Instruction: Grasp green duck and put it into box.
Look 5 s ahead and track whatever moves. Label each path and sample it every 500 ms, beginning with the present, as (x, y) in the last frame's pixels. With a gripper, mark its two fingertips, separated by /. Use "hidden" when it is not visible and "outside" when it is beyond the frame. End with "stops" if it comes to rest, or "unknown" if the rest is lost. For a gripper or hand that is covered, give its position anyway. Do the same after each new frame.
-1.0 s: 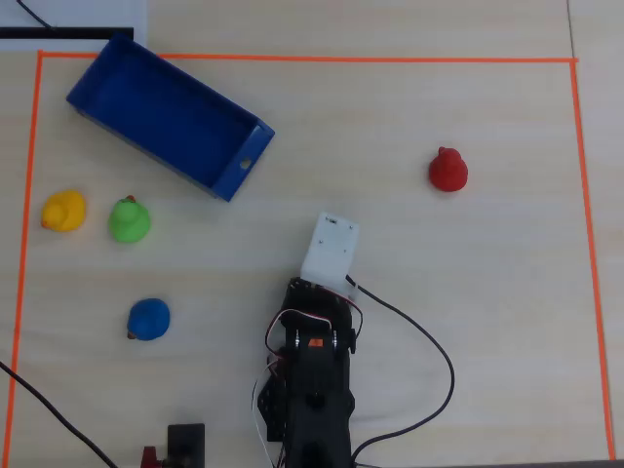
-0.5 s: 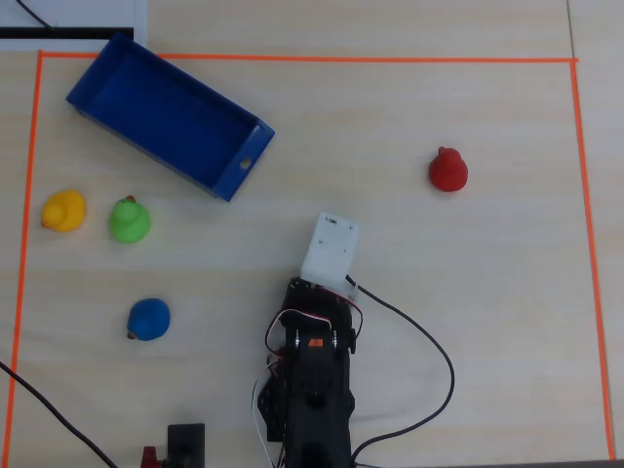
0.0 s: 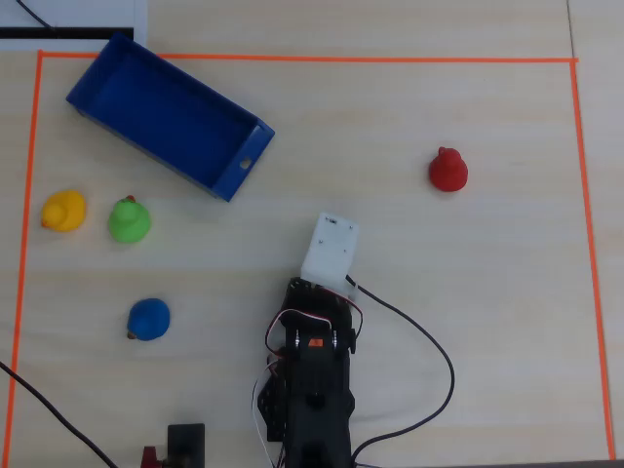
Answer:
gripper: (314, 288)/(306, 285) (314, 288)/(306, 285) (314, 288)/(306, 285) (318, 288)/(310, 285) (321, 270)/(300, 262) (273, 220)/(231, 211) (166, 226)/(119, 223) (139, 220)/(94, 217) (137, 212)/(92, 208) (142, 216)/(122, 214) (135, 167)/(127, 165)

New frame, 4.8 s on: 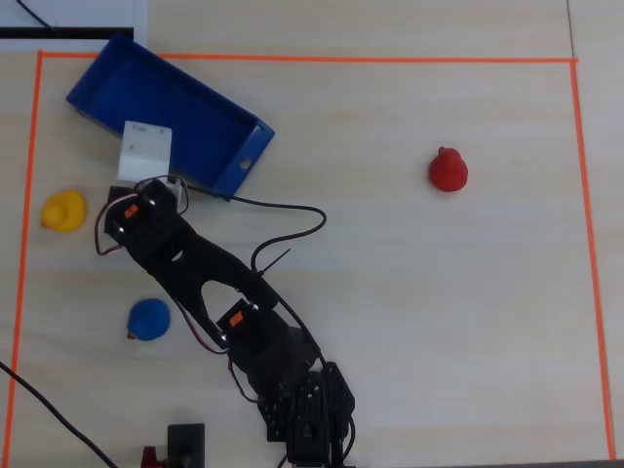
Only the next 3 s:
green rubber duck: hidden (144, 97) (180, 88) hidden hidden hidden (177, 121)
gripper: (145, 211)/(137, 209) (159, 98)/(151, 94) (189, 91)/(182, 88) (190, 94)/(152, 79) (240, 133)/(240, 133) (283, 216)/(283, 216) (292, 277)/(292, 277)

